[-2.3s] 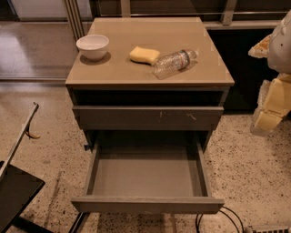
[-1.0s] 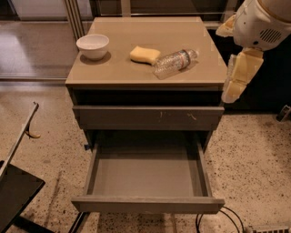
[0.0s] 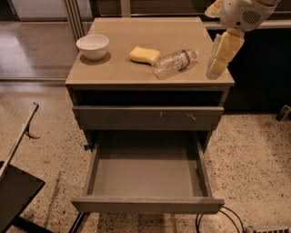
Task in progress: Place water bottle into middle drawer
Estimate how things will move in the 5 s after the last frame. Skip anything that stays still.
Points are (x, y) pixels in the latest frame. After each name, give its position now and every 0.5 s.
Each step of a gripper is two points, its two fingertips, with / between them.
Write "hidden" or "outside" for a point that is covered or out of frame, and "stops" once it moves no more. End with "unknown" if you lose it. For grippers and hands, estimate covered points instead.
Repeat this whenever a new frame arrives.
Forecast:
robot gripper with yellow fingers: (211, 76)/(206, 14) (205, 76)/(203, 15) (197, 76)/(202, 21) (193, 77)/(203, 23) (190, 77)/(201, 25) (185, 76)/(197, 27) (180, 78)/(190, 33) (176, 79)/(187, 35) (172, 78)/(183, 38) (168, 75)/(178, 43) (166, 71)/(173, 47)

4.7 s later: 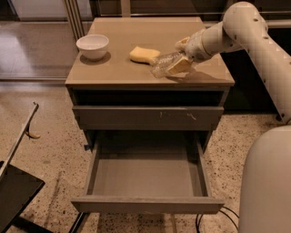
clear plastic water bottle: (173, 62) (170, 62) (168, 62) (169, 62) (175, 61) (190, 72) (205, 82) (212, 105) (207, 124) (198, 139) (191, 149)
robot gripper with yellow fingers: (166, 73)/(175, 45) (166, 70)/(172, 48) (165, 68)/(168, 50) (166, 67)/(169, 49) (174, 66)/(176, 49) (188, 78)/(190, 59) (202, 89)/(204, 70) (210, 112)/(210, 94) (204, 130)/(205, 115) (196, 144)/(197, 130) (190, 154)/(191, 142)

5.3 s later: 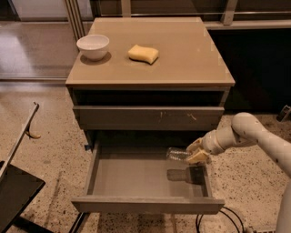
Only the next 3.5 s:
clear plastic water bottle: (187, 156) (183, 167) (182, 170) (174, 171) (170, 174) stops
robot gripper with yellow fingers: (186, 161)/(187, 149) (182, 170)/(183, 158) (181, 173)/(181, 162) (173, 174)/(174, 163) (169, 177)/(169, 166) (167, 181)/(168, 170) (167, 180)/(168, 168) (167, 179)/(168, 166)

